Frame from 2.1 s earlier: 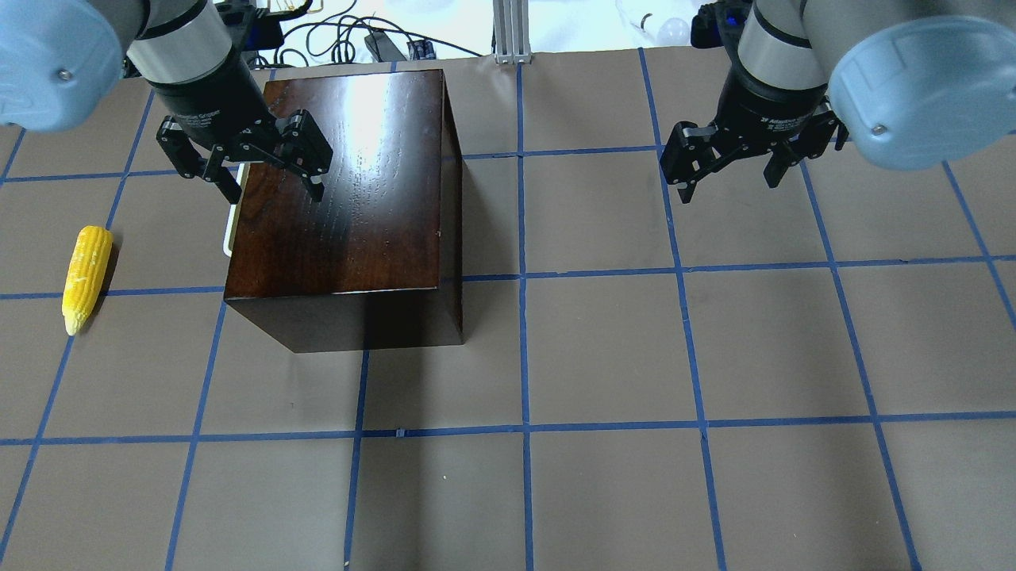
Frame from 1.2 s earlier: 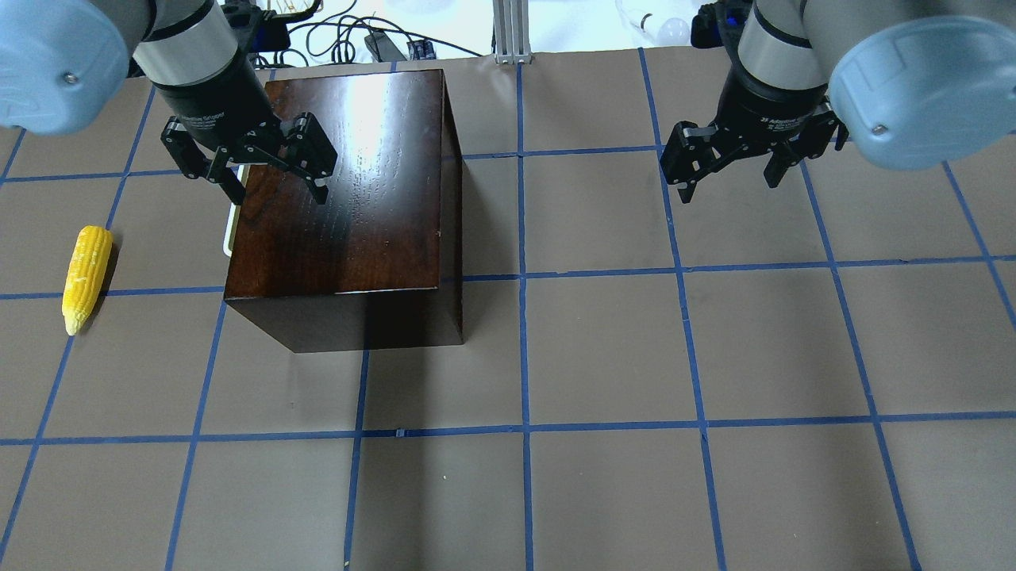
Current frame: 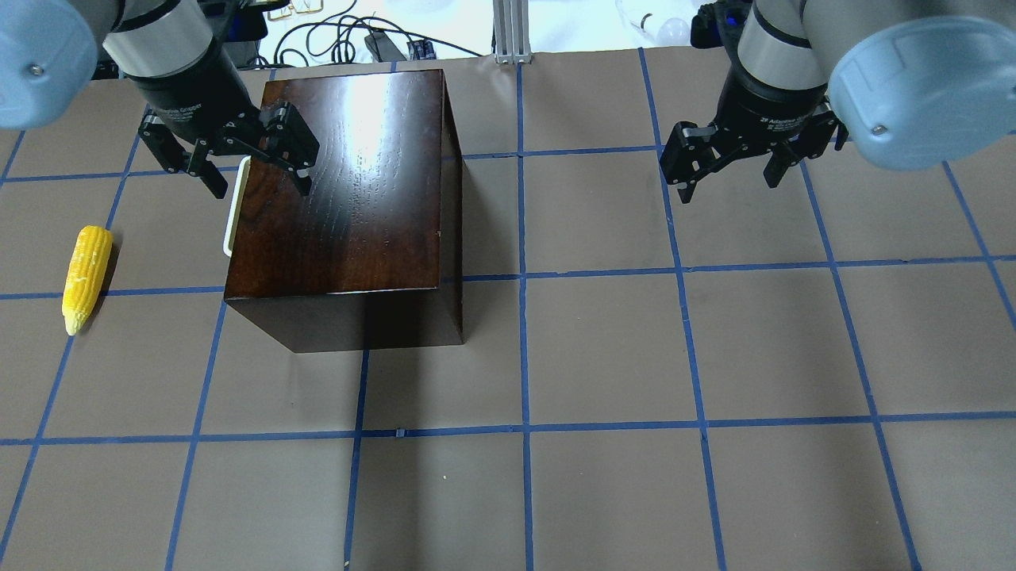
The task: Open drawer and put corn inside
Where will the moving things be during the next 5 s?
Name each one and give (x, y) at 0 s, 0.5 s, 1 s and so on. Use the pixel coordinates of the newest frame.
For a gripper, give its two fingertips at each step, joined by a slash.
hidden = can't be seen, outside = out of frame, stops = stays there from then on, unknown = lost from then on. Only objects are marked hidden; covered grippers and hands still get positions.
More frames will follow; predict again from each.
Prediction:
robot's left gripper: (228, 192)/(305, 187) (161, 180)/(237, 169) (102, 175)/(175, 162) (94, 181)/(155, 170) (123, 199)/(172, 189) (163, 210)/(206, 197) (176, 216)/(218, 200) (191, 214)/(232, 197) (203, 213)/(243, 196) (209, 213)/(249, 197) (213, 218)/(253, 202)

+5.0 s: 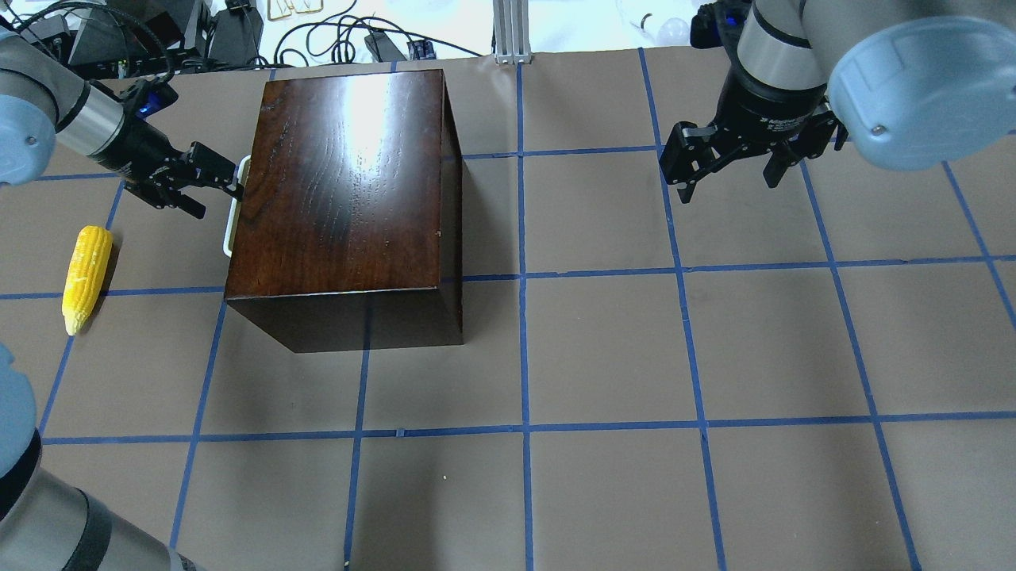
wooden drawer with white handle: (336, 206) (335, 206) (333, 206) (327, 206) (321, 206) (314, 208) (300, 208) (286, 208) (273, 209) (261, 209) (256, 209)
robot's left gripper: (213, 217)/(252, 202) (218, 226)/(257, 210) (214, 222)/(253, 208) (209, 221)/(248, 208) (202, 221)/(242, 210) (196, 218)/(236, 207) (186, 218)/(226, 206) (168, 216)/(208, 205) (152, 218)/(193, 208) (141, 218)/(181, 209) (136, 218)/(176, 209)

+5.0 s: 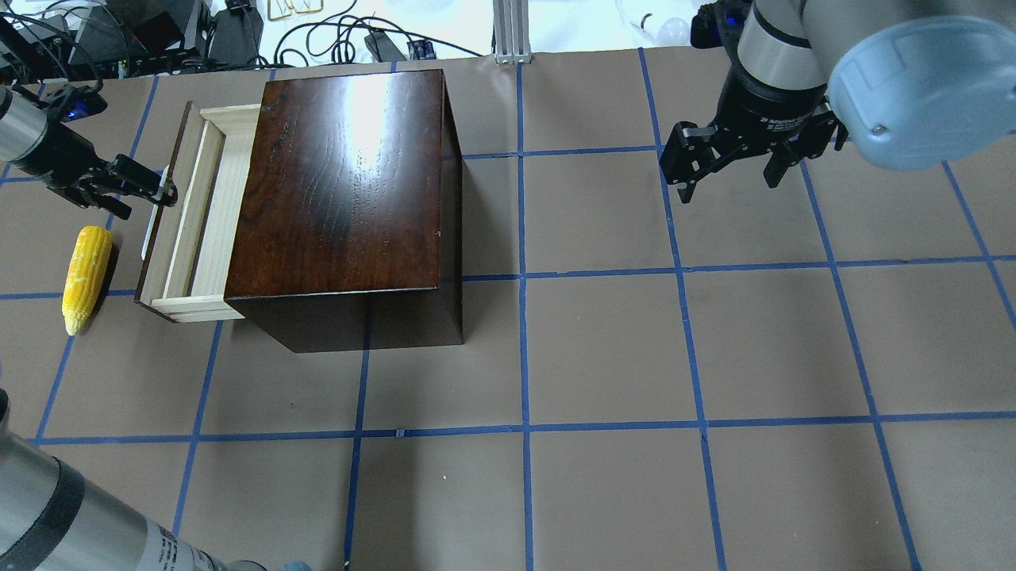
yellow corn cob: (86, 278) (86, 278) (86, 278) (86, 278) (86, 278) (86, 278) (86, 278) (86, 278) (83, 279) (84, 268) (67, 238)
robot's left gripper: (136, 218)/(177, 209) (126, 218)/(166, 209) (90, 203)/(134, 193) (12, 215)/(63, 205) (6, 238)/(59, 231) (40, 260)/(88, 252) (60, 273)/(107, 263) (63, 277)/(111, 270) (77, 276)/(112, 271) (93, 265)/(109, 263) (75, 233)/(90, 233)

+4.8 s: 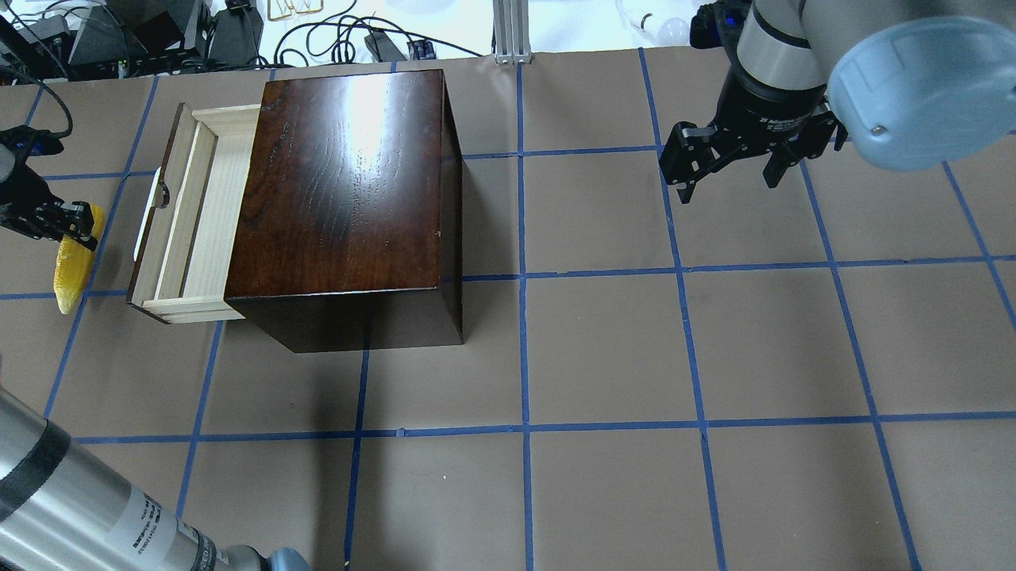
yellow corn cob: (78, 257) (42, 194) (60, 148) (129, 147) (176, 169) (195, 184) (204, 190) (209, 194) (214, 198) stops
robot's left gripper: (82, 246)/(97, 245) (52, 191)/(68, 191) (59, 136)/(76, 138) (136, 131)/(154, 131) (182, 162)/(199, 162) (207, 179)/(222, 178) (209, 188)/(224, 186) (216, 190)/(232, 188) (214, 193)/(248, 188) (200, 184)/(249, 176) (180, 169)/(235, 161)

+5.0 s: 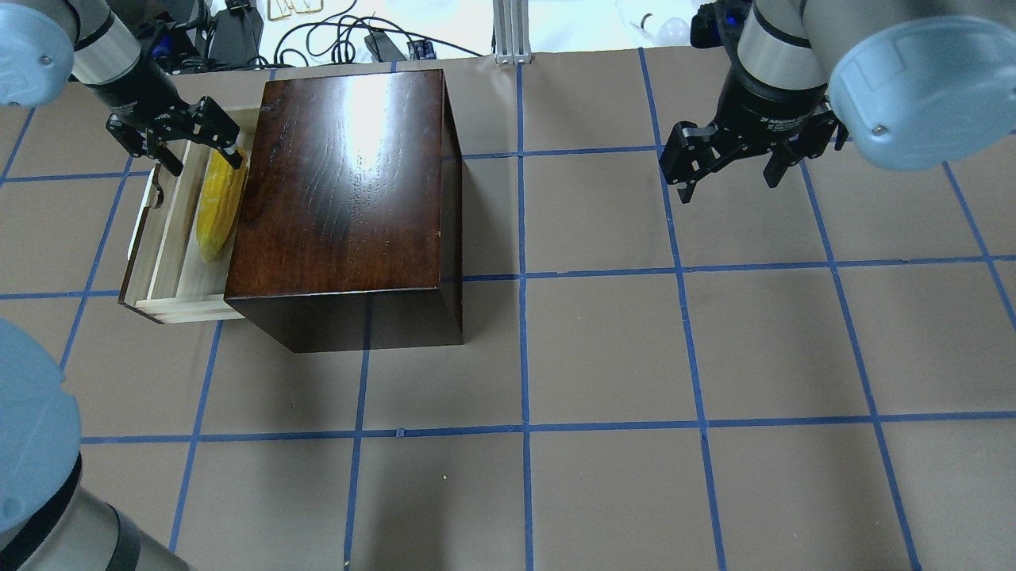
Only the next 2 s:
robot's left gripper: (181, 169)/(236, 162) (172, 143)/(234, 142) (220, 134)/(288, 134) (241, 158)/(312, 156) (245, 172)/(319, 170)

